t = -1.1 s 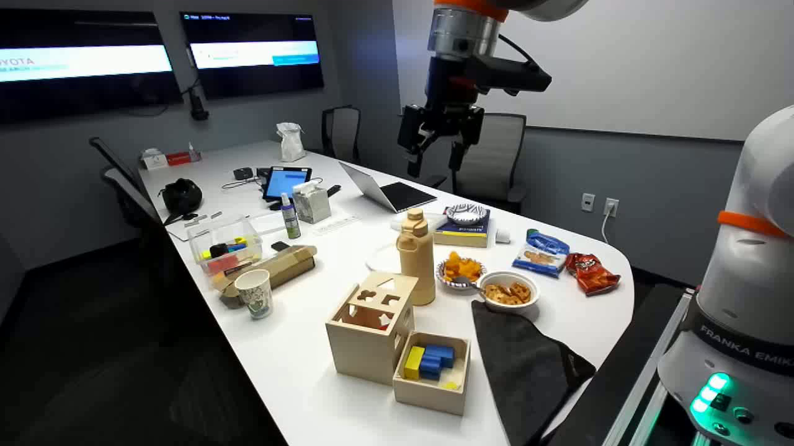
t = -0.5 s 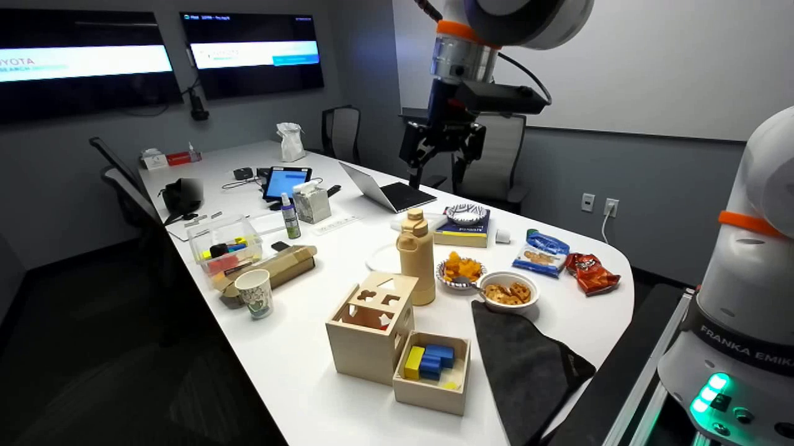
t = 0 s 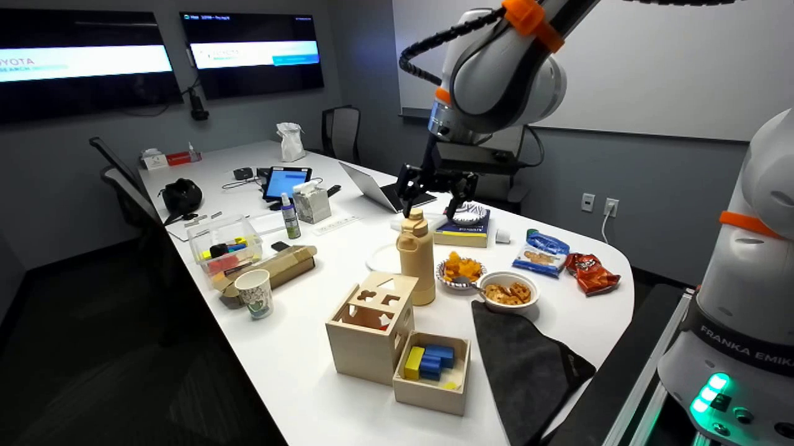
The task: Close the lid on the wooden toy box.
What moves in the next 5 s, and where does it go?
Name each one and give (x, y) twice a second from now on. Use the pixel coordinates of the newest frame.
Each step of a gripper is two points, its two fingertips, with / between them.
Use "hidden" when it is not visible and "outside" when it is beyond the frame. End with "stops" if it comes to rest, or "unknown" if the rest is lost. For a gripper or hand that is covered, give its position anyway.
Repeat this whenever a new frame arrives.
gripper: (447, 217)/(408, 216) (447, 245)/(408, 241) (445, 256)/(408, 251) (437, 269)/(402, 265) (430, 277)/(396, 272) (427, 278)/(393, 272) (423, 278)/(390, 271) (419, 280)/(386, 274) (411, 286)/(377, 279) (406, 288)/(372, 279) (407, 294)/(372, 285)

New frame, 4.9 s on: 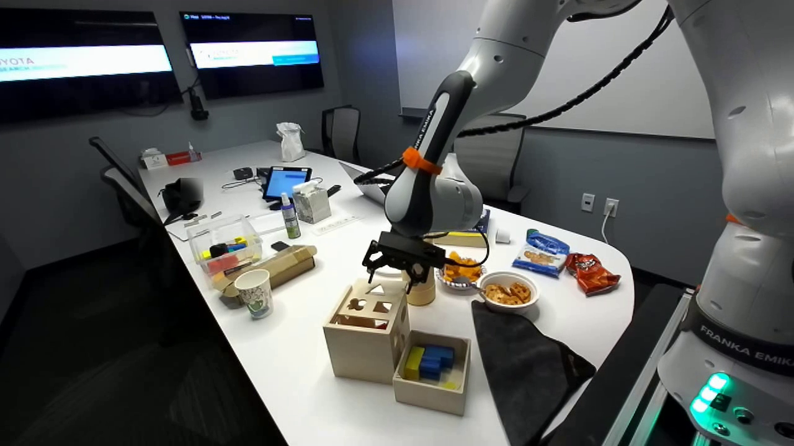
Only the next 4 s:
gripper: (406, 291)/(371, 282) (411, 295)/(376, 287) (411, 280)/(378, 271) (418, 278)/(385, 270) (418, 286)/(385, 280) (415, 293)/(381, 287) (417, 297)/(382, 291) (415, 291)/(380, 285) (414, 285)/(378, 278)

